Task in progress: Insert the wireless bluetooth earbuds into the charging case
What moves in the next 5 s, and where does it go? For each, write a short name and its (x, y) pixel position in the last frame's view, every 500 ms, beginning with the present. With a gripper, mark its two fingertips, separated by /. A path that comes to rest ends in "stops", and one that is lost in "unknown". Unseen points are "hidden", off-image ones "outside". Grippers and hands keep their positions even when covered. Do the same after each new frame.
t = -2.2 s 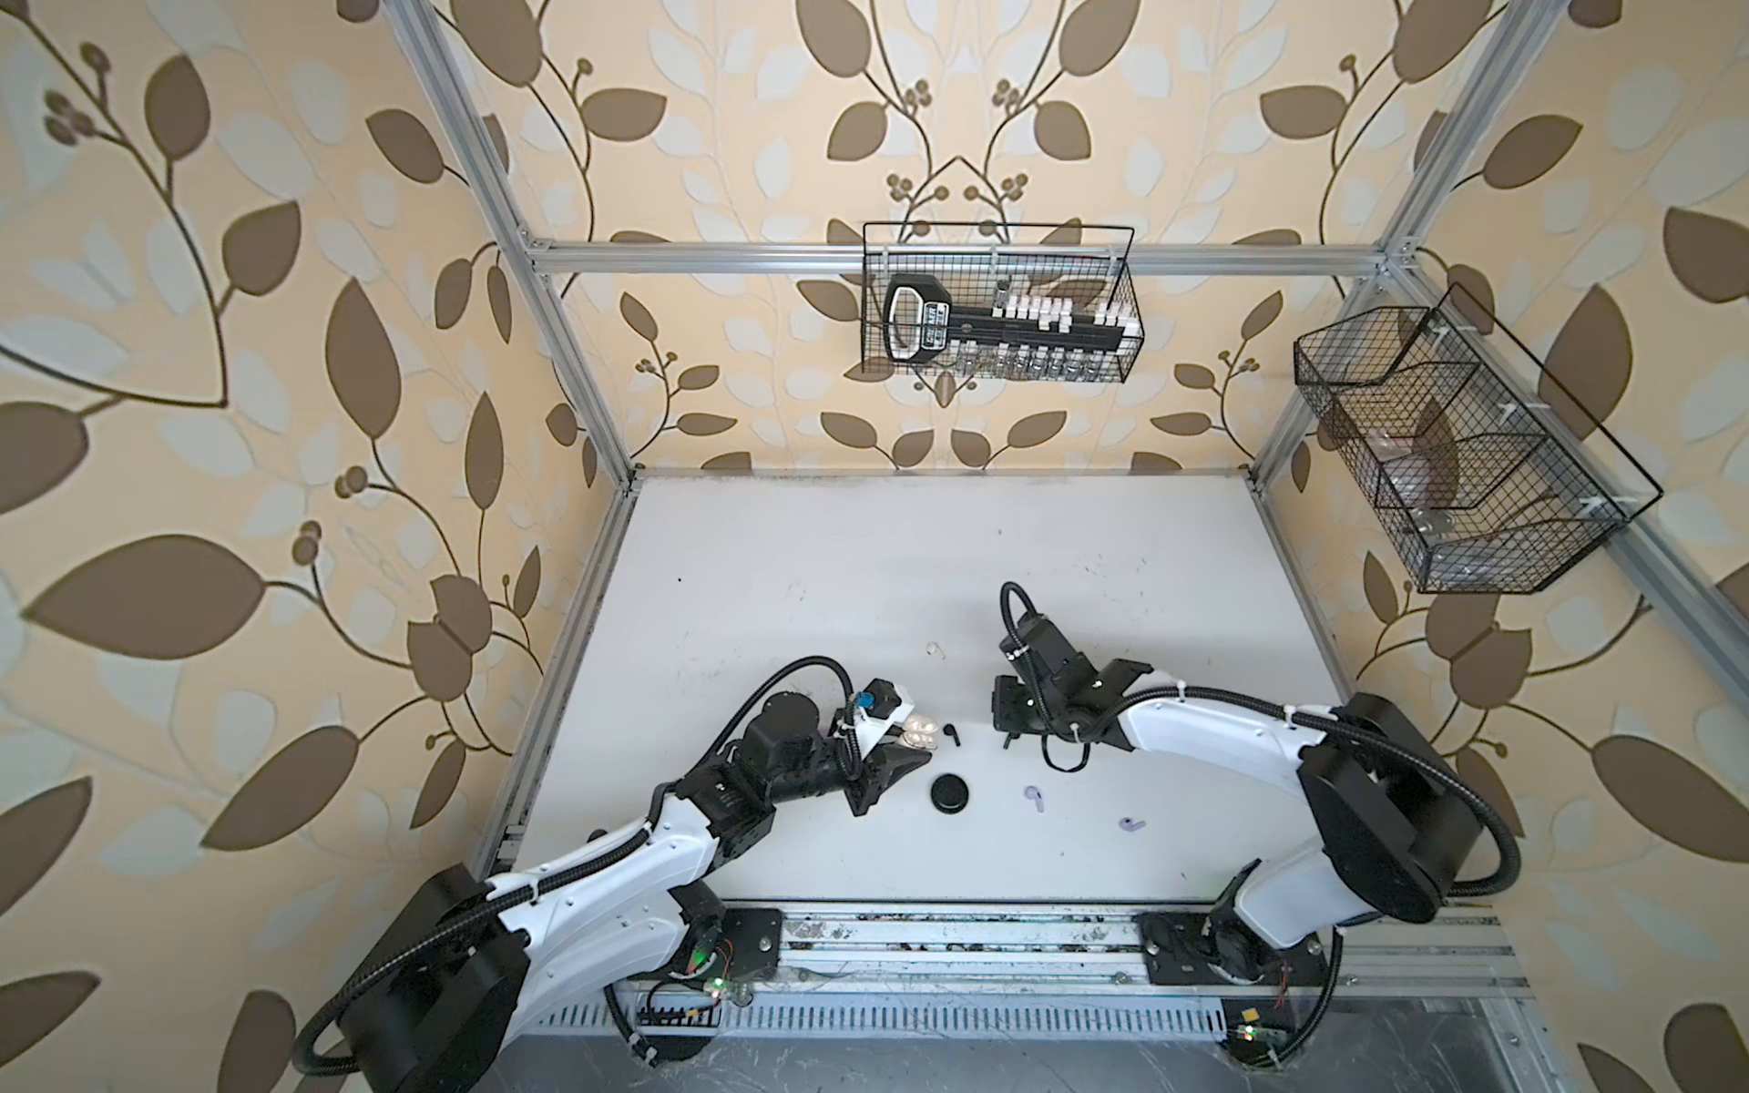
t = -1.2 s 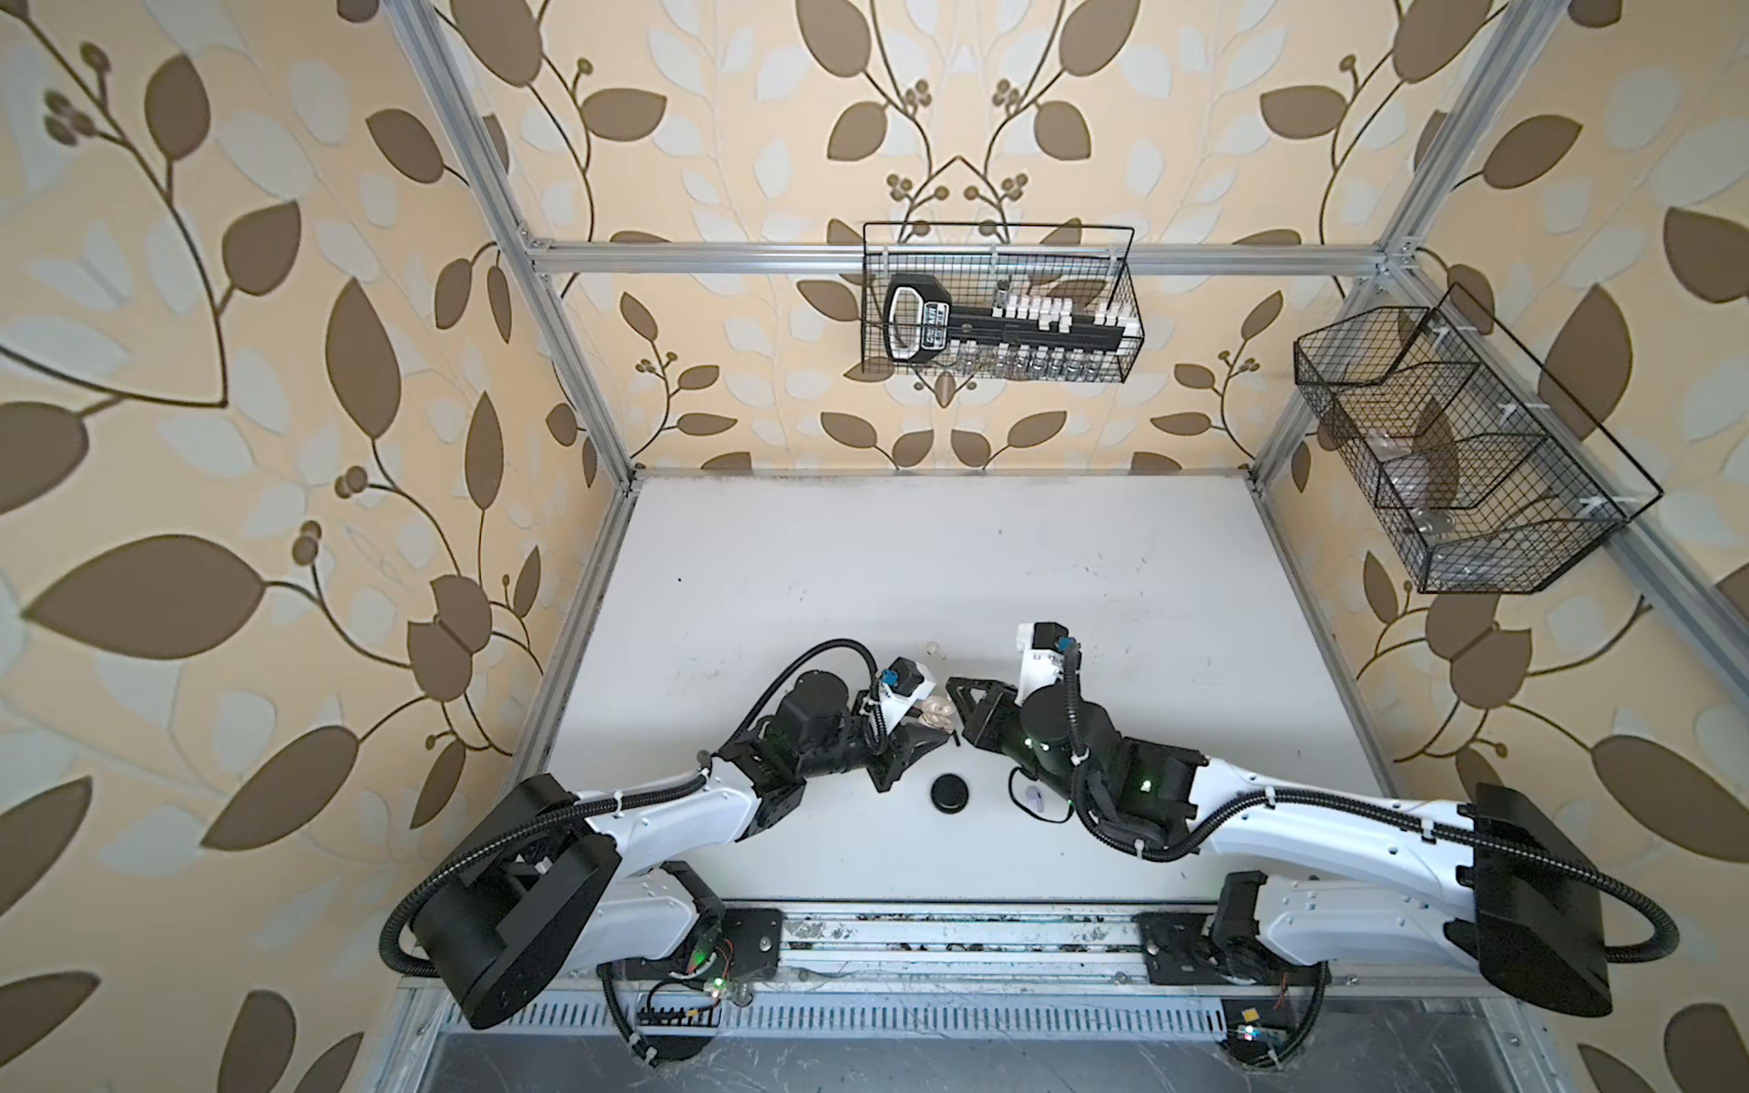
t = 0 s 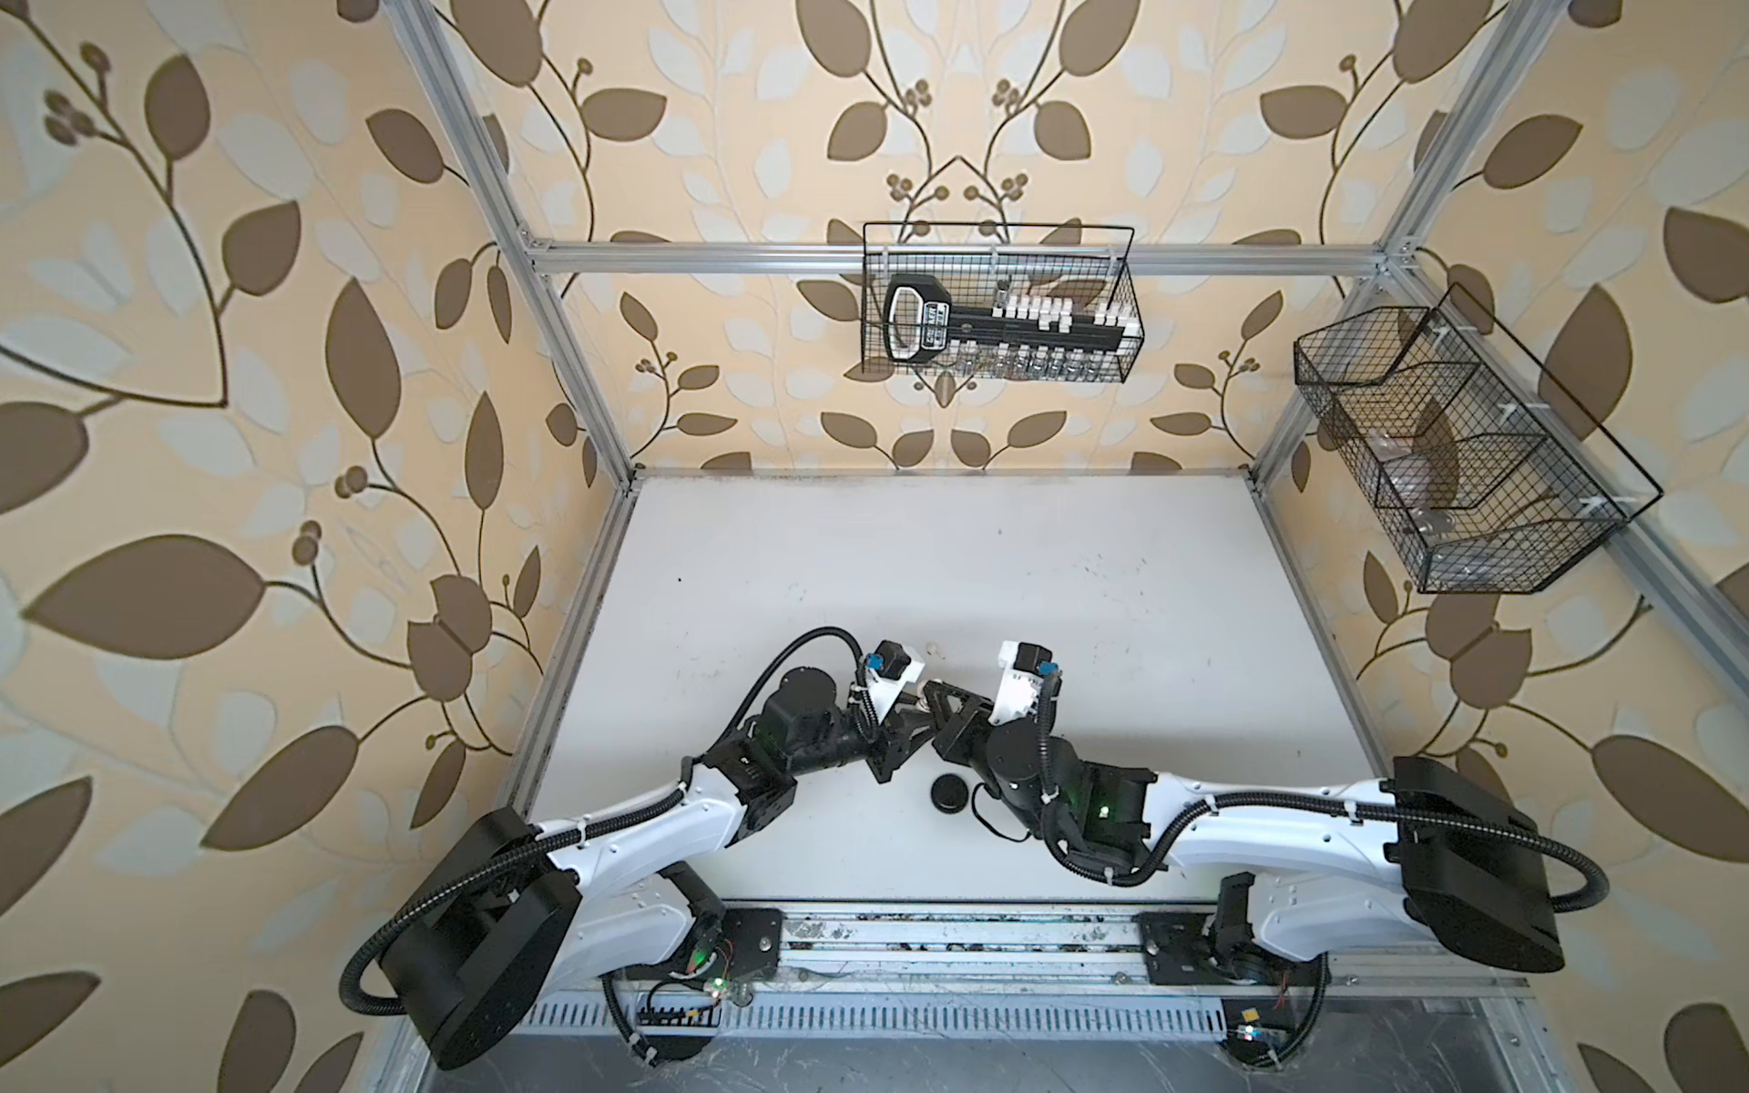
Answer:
cream charging case: (924, 705) (921, 702) (921, 702) (913, 690) (896, 677) (873, 674) stops
cream earbud: (924, 691) (921, 694) hidden hidden (889, 685) (868, 683) stops
robot's left gripper: (939, 708)/(947, 720) (936, 707)/(945, 719) (940, 705)/(948, 717) (940, 703)/(948, 717) (893, 671)/(903, 683) (878, 698)/(890, 710) (871, 684)/(883, 697) stops
robot's right gripper: (929, 687)/(935, 689) (923, 688)/(932, 692) (913, 691)/(940, 699) (928, 693)/(960, 697) (1010, 631)/(1056, 634) (951, 682)/(995, 671) (904, 672)/(942, 660) (912, 647)/(947, 636) (924, 643)/(953, 634) (928, 646)/(946, 640) (927, 650)/(939, 646)

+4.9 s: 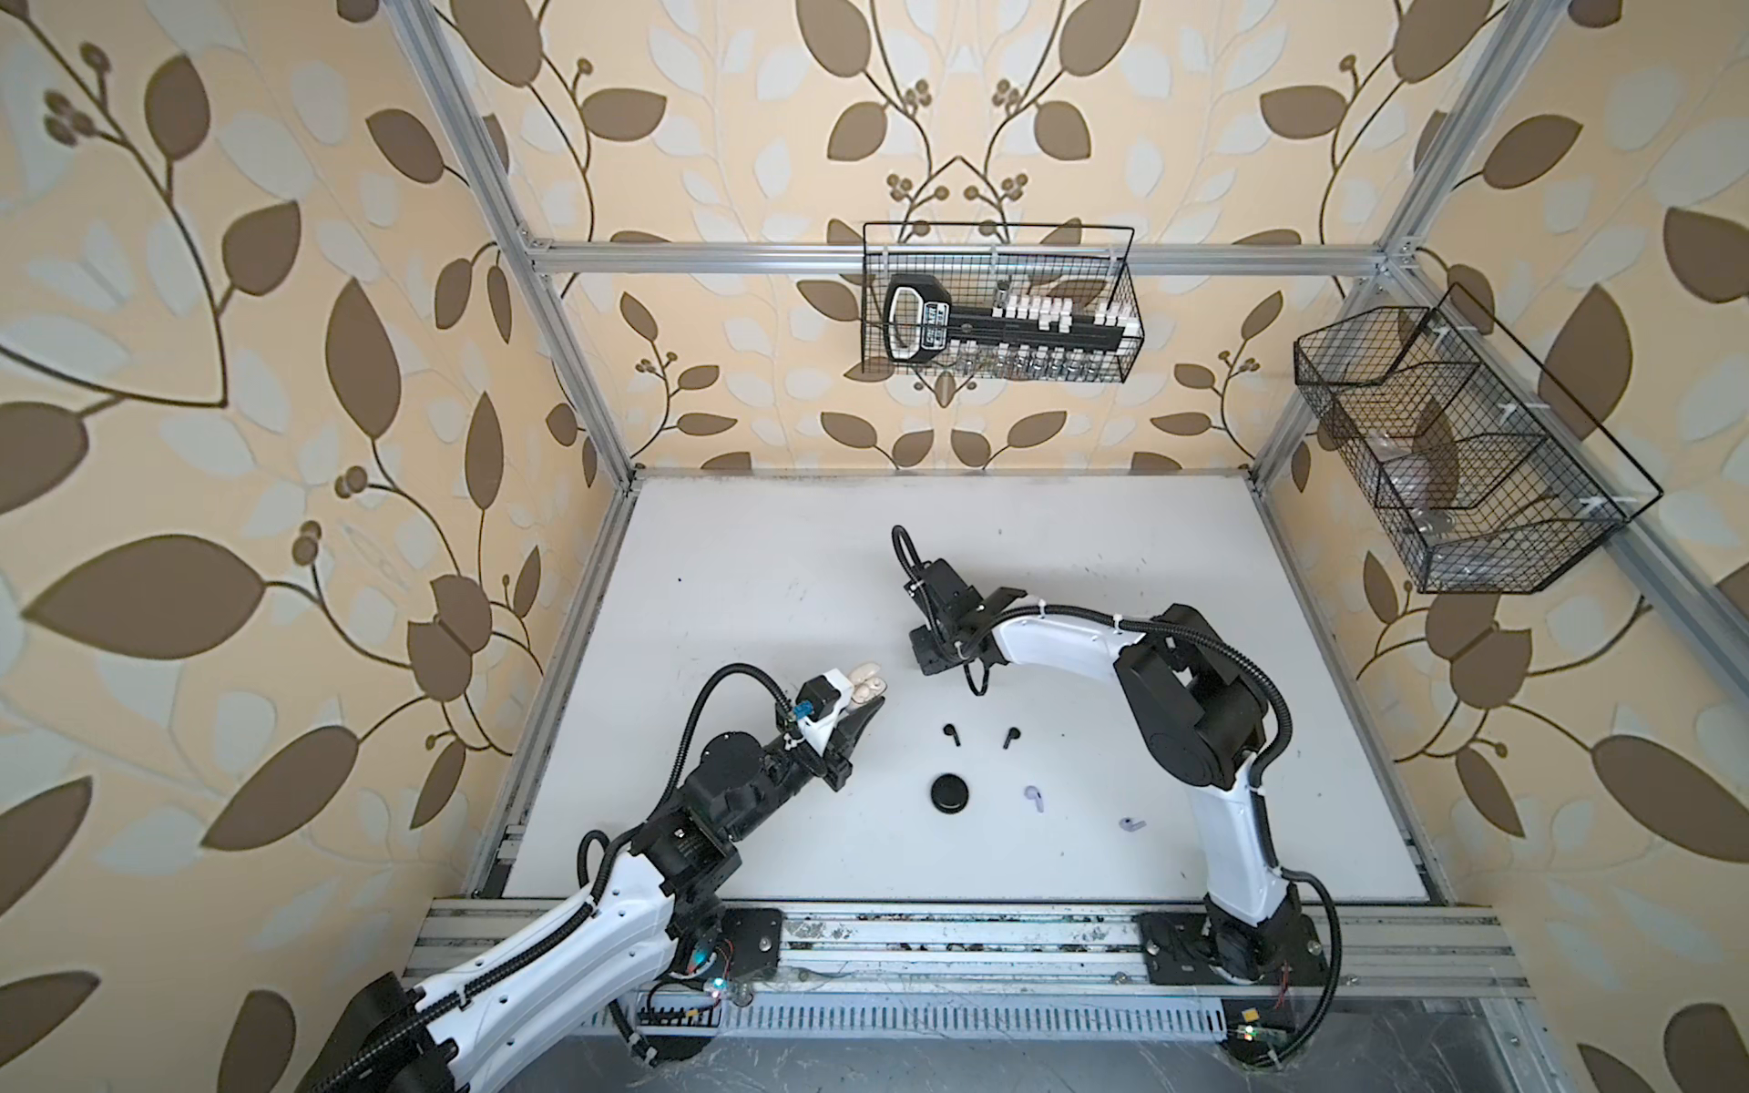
cream charging case: (866, 683) (869, 686) (869, 686) (869, 686) (869, 686) (865, 672) (885, 677) (902, 691) (920, 690) (930, 684) (935, 684)
cream earbud: (861, 694) (863, 697) (864, 697) (864, 697) (864, 697) (860, 683) (879, 685) (896, 700) (914, 698) stops
robot's left gripper: (867, 685)/(880, 697) (868, 685)/(881, 698) (868, 685)/(881, 698) (868, 685)/(881, 698) (869, 686)/(881, 698) (868, 683)/(881, 695) (888, 680)/(899, 690) (904, 696)/(915, 707) (924, 695)/(934, 707) (937, 690)/(945, 704) (944, 689)/(952, 701)
robot's right gripper: (928, 649)/(940, 644) (925, 655)/(941, 649) (926, 653)/(940, 648) (927, 653)/(940, 648) (928, 653)/(940, 648) (936, 653)/(945, 650) (972, 651)/(980, 650) (986, 655)/(993, 655) (982, 666)/(990, 666) (957, 676)/(965, 675) (954, 668)/(962, 666)

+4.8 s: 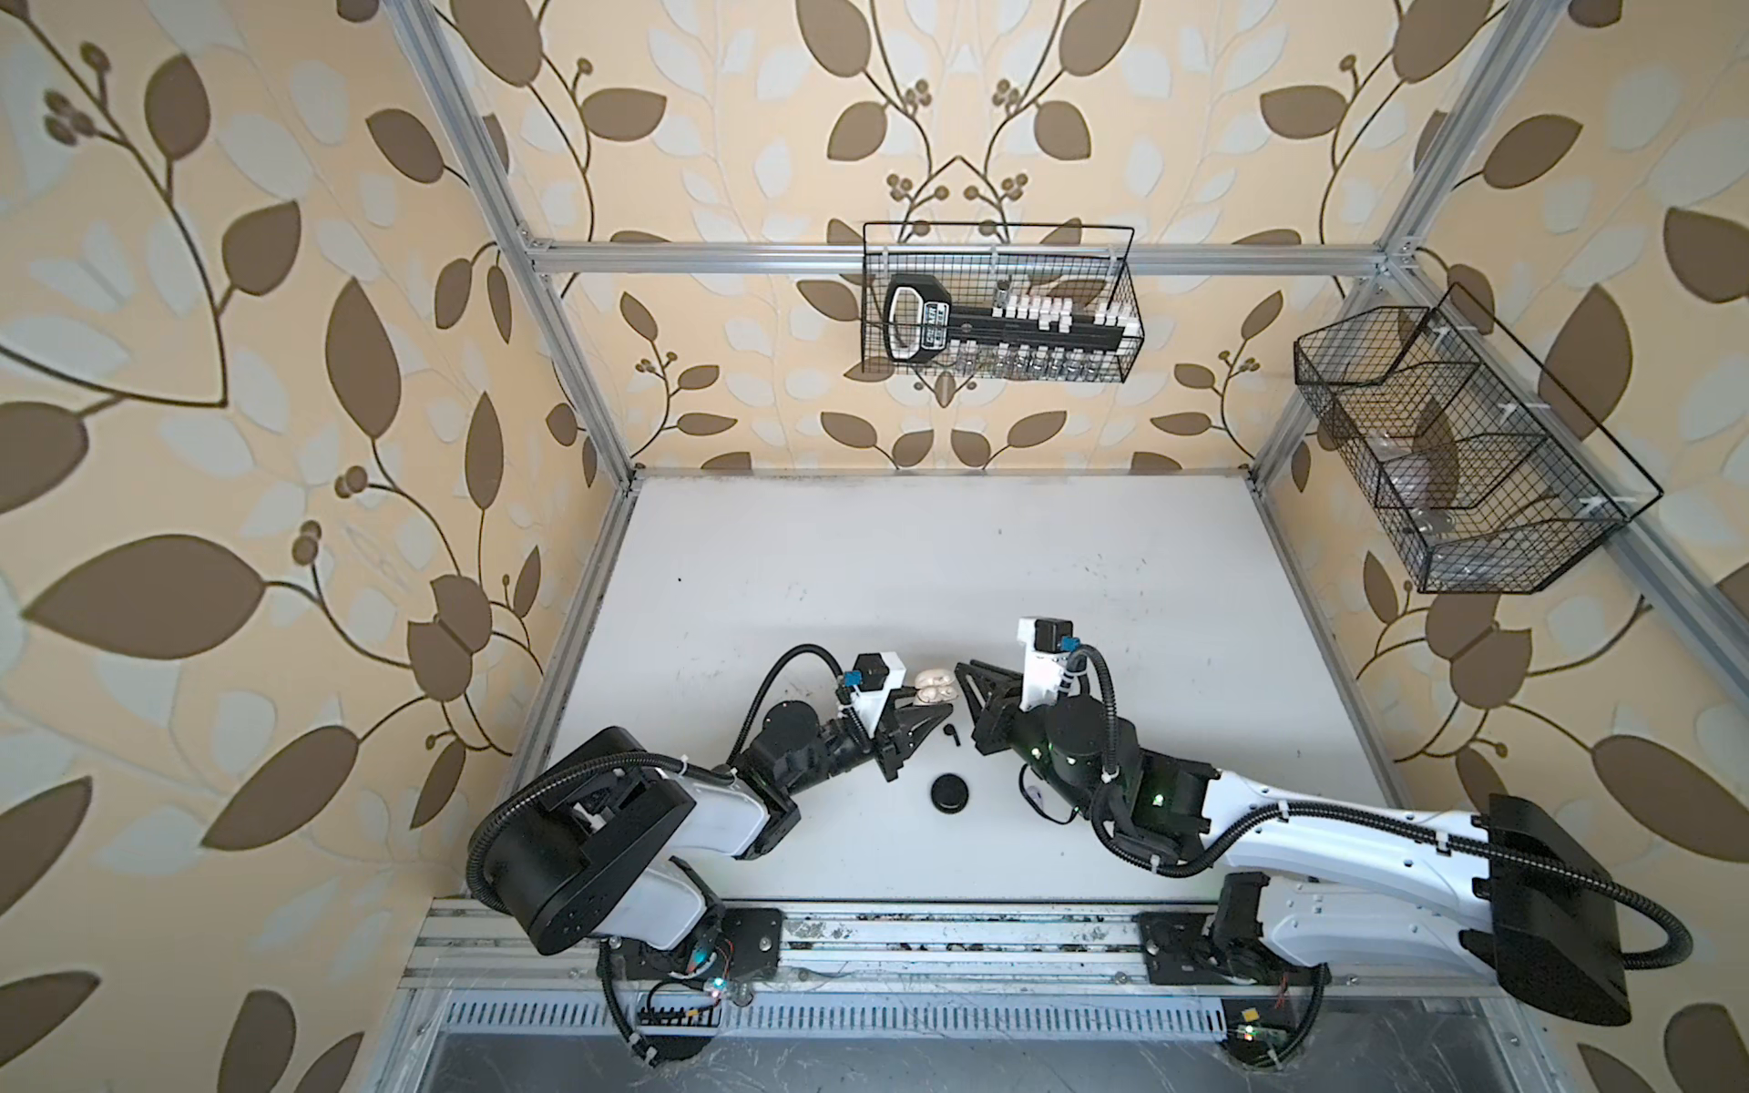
cream charging case: (935, 686) (935, 680) (935, 675) (933, 675) (930, 675) (928, 675) (926, 675) (926, 675) (930, 690) (937, 713) (947, 720)
cream earbud: (926, 694) (926, 689) (926, 683) (925, 683) (922, 683) (920, 683) (918, 683) (918, 683) (921, 698) (926, 721) (936, 728)
cream earbud: (954, 669) (948, 669) (946, 667) (942, 668) (940, 671) (939, 674) (935, 678) (935, 680) (939, 697) (948, 721) (958, 731)
robot's left gripper: (941, 693)/(949, 706) (945, 687)/(953, 699) (944, 683)/(952, 695) (944, 681)/(952, 693) (942, 679)/(950, 691) (938, 680)/(945, 691) (938, 681)/(946, 694) (938, 681)/(945, 695) (942, 687)/(949, 703) (942, 719)/(946, 738) (955, 724)/(958, 743)
robot's right gripper: (959, 668)/(967, 667) (952, 666)/(962, 664) (951, 661)/(960, 659) (946, 662)/(954, 659) (944, 665)/(951, 662) (944, 665)/(950, 662) (935, 673)/(947, 667) (937, 676)/(949, 669) (950, 689)/(973, 675) (1023, 671)/(1054, 658) (987, 703)/(1012, 682)

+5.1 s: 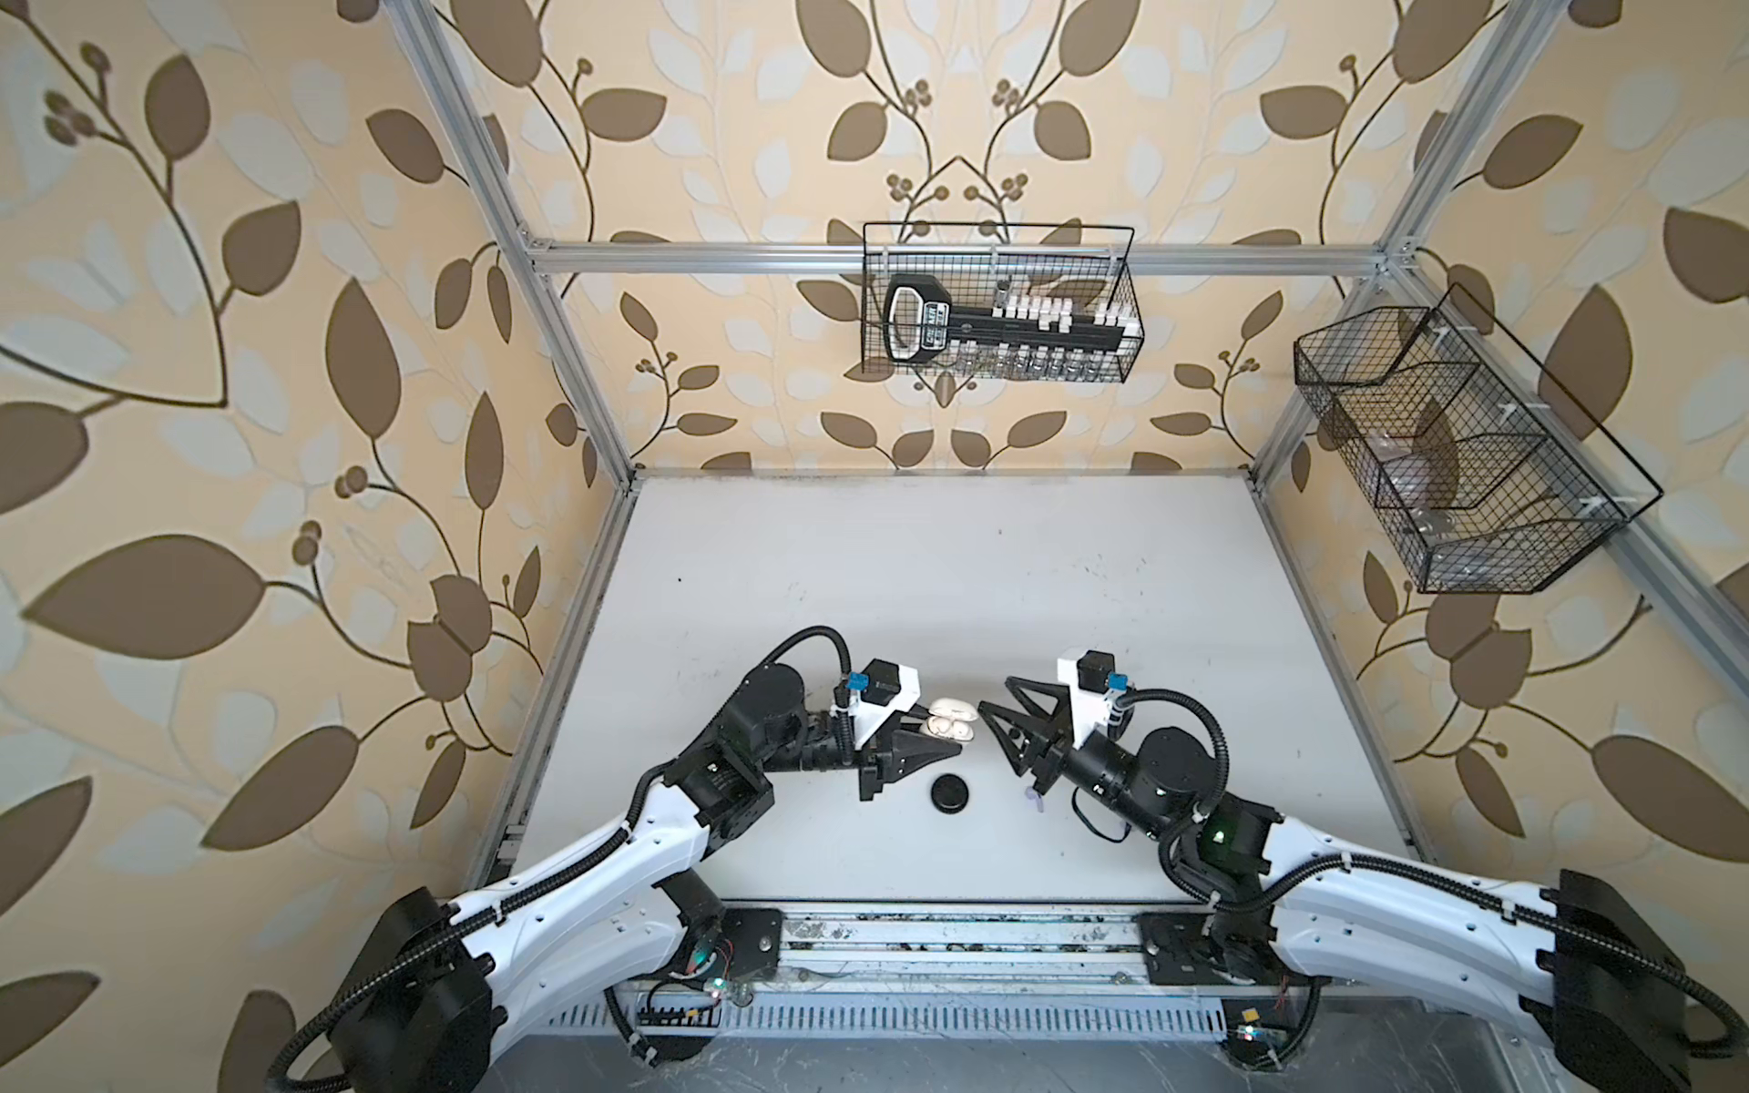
cream charging case: (948, 719) (950, 736) (949, 727) (947, 677) hidden hidden hidden hidden (915, 645) stops
robot's left gripper: (956, 727)/(959, 745) (957, 741)/(959, 760) (955, 732)/(958, 749) (951, 658)/(963, 663) (932, 671)/(946, 671) (921, 662)/(933, 659) (916, 649)/(934, 645) (889, 646)/(939, 635) (807, 630)/(872, 613) (710, 714)/(779, 691) (713, 722)/(783, 700)
robot's right gripper: (981, 706)/(1005, 684) (951, 734)/(972, 708) (990, 706)/(1018, 681) (1075, 669)/(1107, 656) (1084, 675)/(1119, 665) (1089, 679)/(1127, 669) (1088, 679)/(1128, 669) (1080, 682)/(1120, 670) (1048, 710)/(1087, 690) (997, 770)/(1029, 739) (985, 772)/(1022, 736)

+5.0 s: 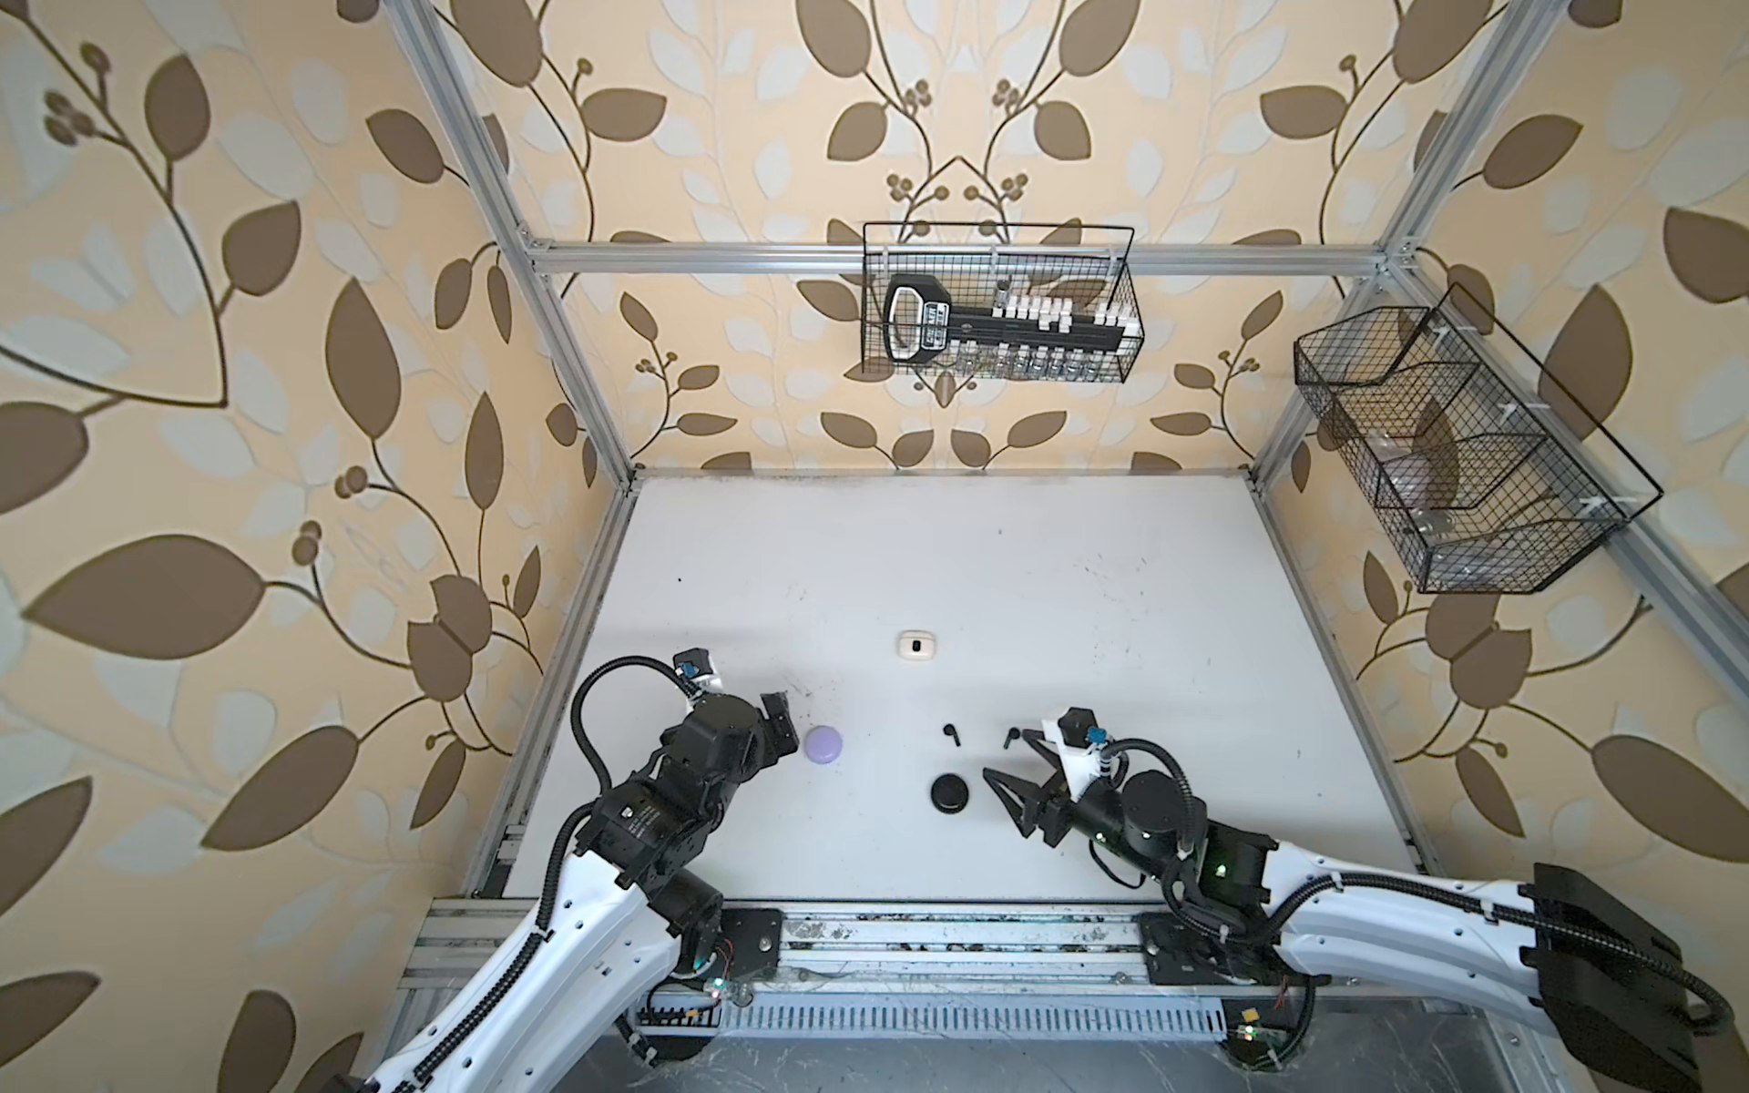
robot's right gripper: (985, 772)/(1022, 736) (985, 786)/(1021, 752) (954, 811)/(994, 774) (933, 816)/(972, 777) (922, 841)/(953, 803) (924, 842)/(957, 797) (930, 837)/(964, 789) (917, 847)/(952, 801) (920, 842)/(957, 798) (919, 838)/(951, 800) (922, 840)/(946, 810)

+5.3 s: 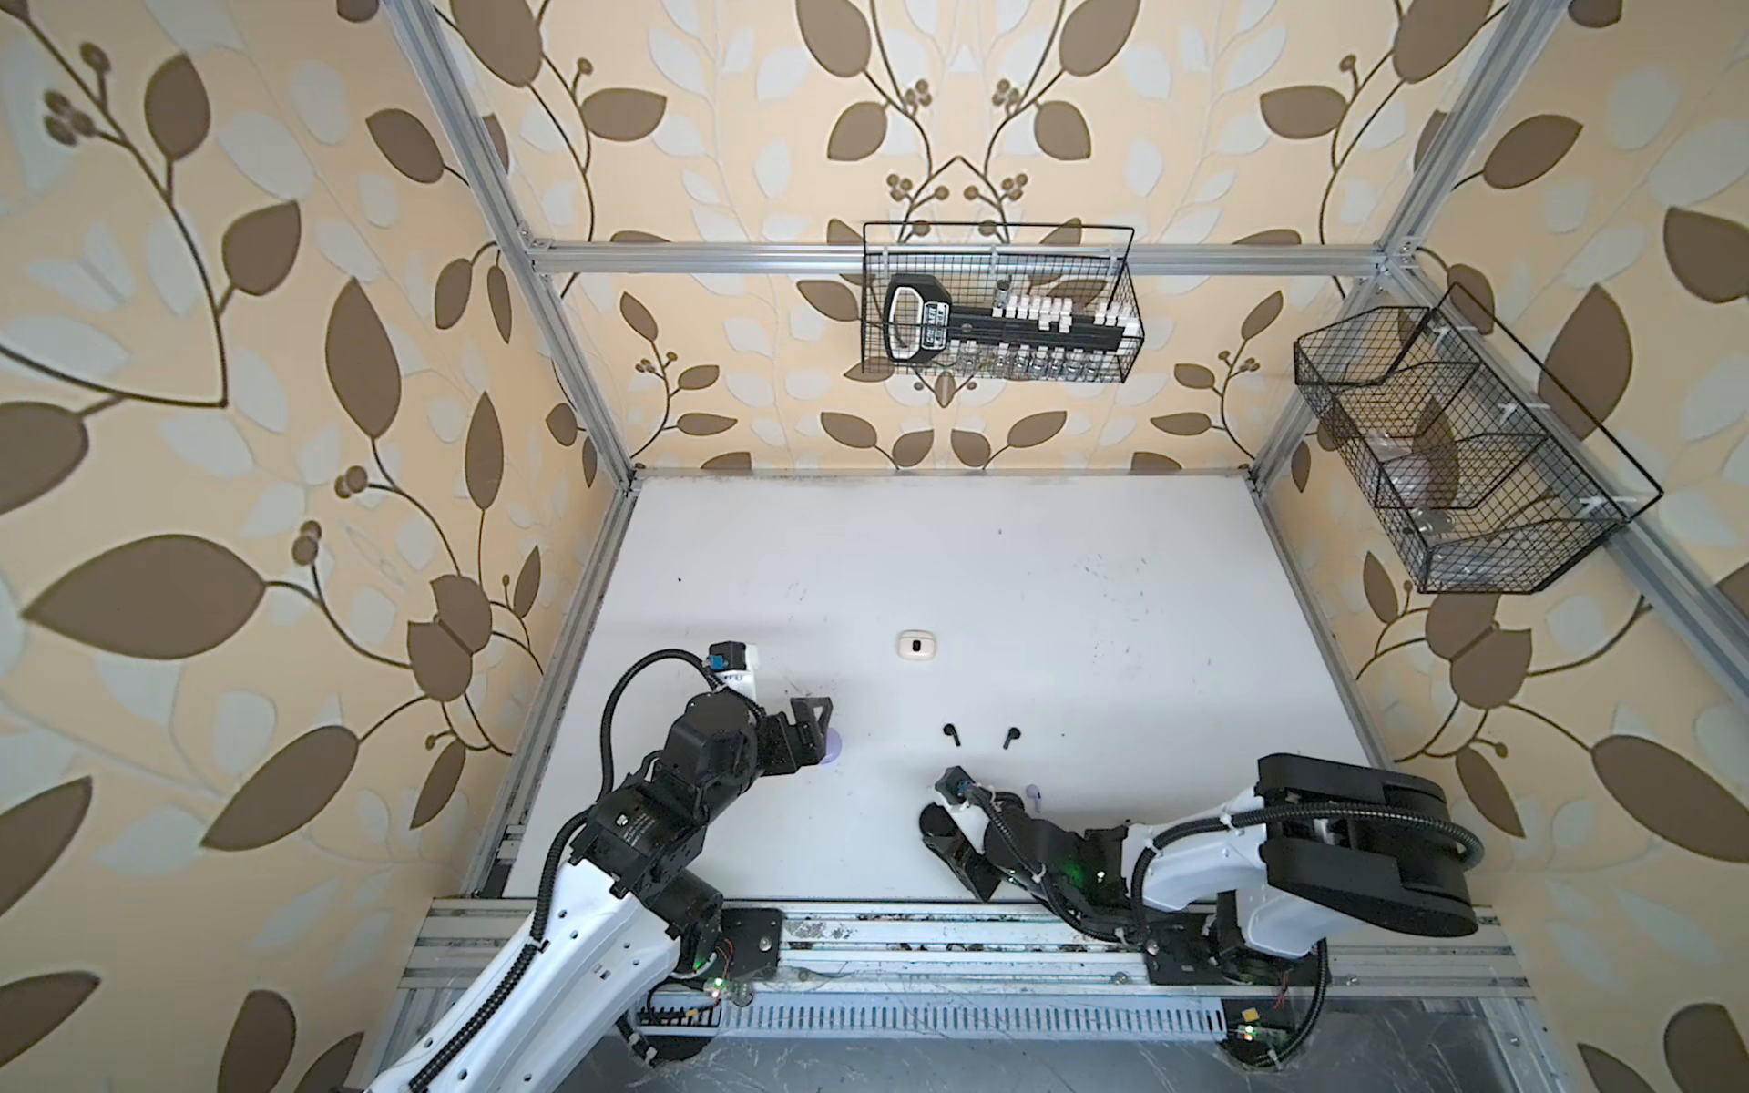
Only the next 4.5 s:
round black charging case: (937, 820) (952, 793) (954, 773) (939, 769) (925, 764) (919, 761) stops
robot's left gripper: (768, 712)/(829, 705) (810, 711)/(860, 694) (844, 717)/(881, 701) (896, 740)/(925, 735) (905, 748)/(930, 745) (905, 750)/(927, 749) (906, 757)/(925, 757) stops
robot's right gripper: (928, 839)/(949, 811) (944, 803)/(964, 777) (944, 791)/(963, 763) (933, 791)/(951, 762) (916, 785)/(934, 755) (909, 780)/(927, 750) (907, 780)/(924, 750) (906, 778)/(922, 746) (903, 784)/(916, 750) (900, 792)/(919, 748)

